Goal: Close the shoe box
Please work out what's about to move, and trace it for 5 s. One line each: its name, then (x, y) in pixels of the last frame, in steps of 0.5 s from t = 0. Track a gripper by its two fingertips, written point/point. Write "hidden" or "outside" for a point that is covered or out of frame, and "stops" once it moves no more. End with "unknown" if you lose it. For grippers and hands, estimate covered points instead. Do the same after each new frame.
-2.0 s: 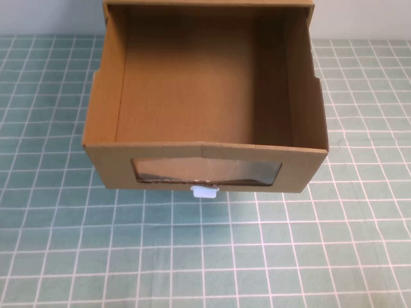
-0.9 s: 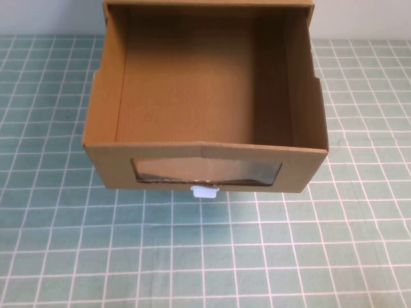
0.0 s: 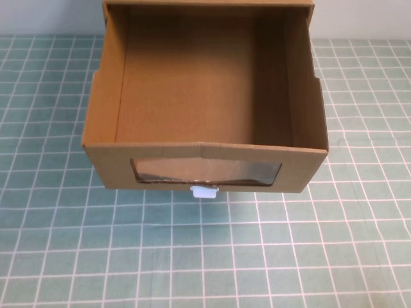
brown cardboard shoe box drawer: (205, 101) (205, 101) (205, 101) (205, 101) (205, 101) (205, 101) (205, 101) (206, 100) (209, 92) (209, 78) (209, 65)
right gripper: outside outside outside outside outside outside (365, 187)/(366, 200) (243, 161)/(249, 180) (211, 139)/(215, 152) (203, 96)/(205, 108) (197, 56)/(198, 67)

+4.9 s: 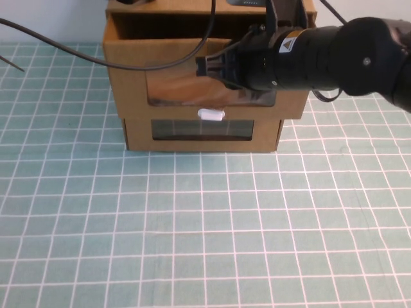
brown cardboard shoe box drawer: (209, 67) (208, 57) (205, 49) (205, 45) stops
left gripper: (126, 2)/(134, 3) (126, 2)/(134, 3) (126, 2)/(134, 3) outside outside outside (1, 254)/(2, 258) stops
right gripper: (197, 61)/(198, 73) (196, 36)/(196, 46) (201, 20)/(201, 31) (269, 15)/(270, 30) outside outside outside outside outside outside outside

